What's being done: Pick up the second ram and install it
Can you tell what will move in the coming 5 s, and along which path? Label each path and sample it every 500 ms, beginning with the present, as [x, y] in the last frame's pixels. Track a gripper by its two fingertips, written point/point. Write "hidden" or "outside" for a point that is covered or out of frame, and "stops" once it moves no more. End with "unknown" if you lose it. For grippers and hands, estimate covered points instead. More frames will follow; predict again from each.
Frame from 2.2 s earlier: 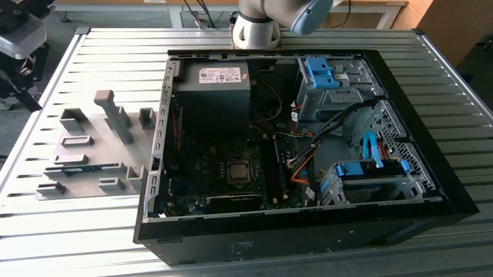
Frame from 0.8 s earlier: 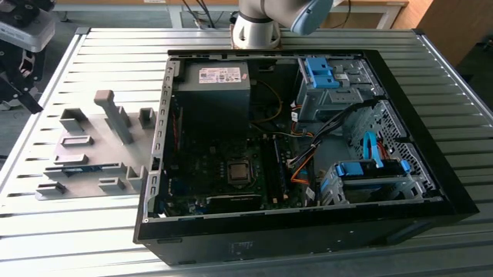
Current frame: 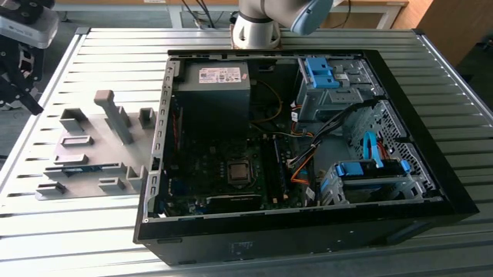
gripper: [39, 117]/[39, 117] [39, 118]/[39, 118] [40, 119]/[39, 119] [40, 120]/[40, 120] [40, 122]/[40, 122] [40, 123]/[40, 123] [41, 124]/[40, 124] [40, 125]/[40, 125] [40, 125]/[40, 125] [42, 125]/[40, 129] [46, 127]/[42, 135]

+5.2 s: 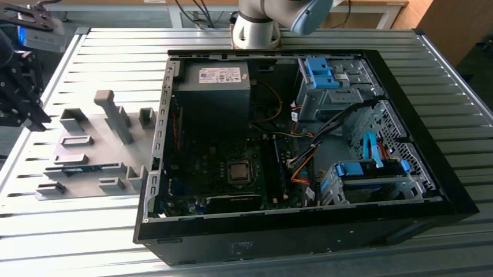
gripper: [47, 128]/[43, 136] [50, 130]/[44, 142] [51, 135]/[45, 146] [52, 136]/[46, 147] [53, 136]/[47, 147] [55, 138]/[50, 150] [56, 140]/[51, 151] [56, 140]/[51, 152] [59, 141]/[53, 156] [62, 144]/[56, 159] [64, 148]/[58, 162]

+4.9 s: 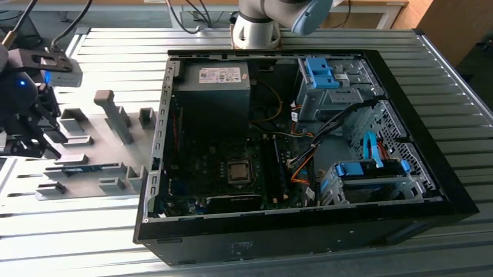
gripper: [64, 147]/[58, 162] [66, 150]/[60, 165] [67, 152]/[62, 167] [68, 153]/[63, 167] [71, 155]/[65, 170] [72, 157]/[68, 171] [73, 158]/[69, 172] [78, 162]/[74, 176] [79, 163]/[75, 177] stops

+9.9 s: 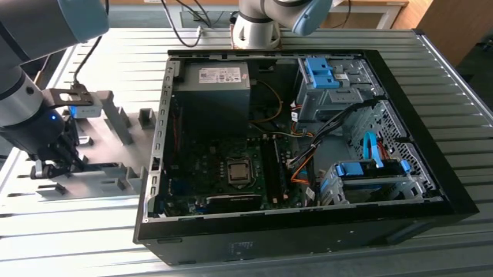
green RAM stick: [82, 168] [80, 165] [77, 163] [77, 163] [77, 163] [76, 162] [76, 162] stops
gripper: [80, 171]/[80, 173] [78, 169]/[78, 171] [76, 167]/[75, 168] [76, 166]/[75, 168] [75, 166]/[75, 168] [75, 166]/[74, 168] stops

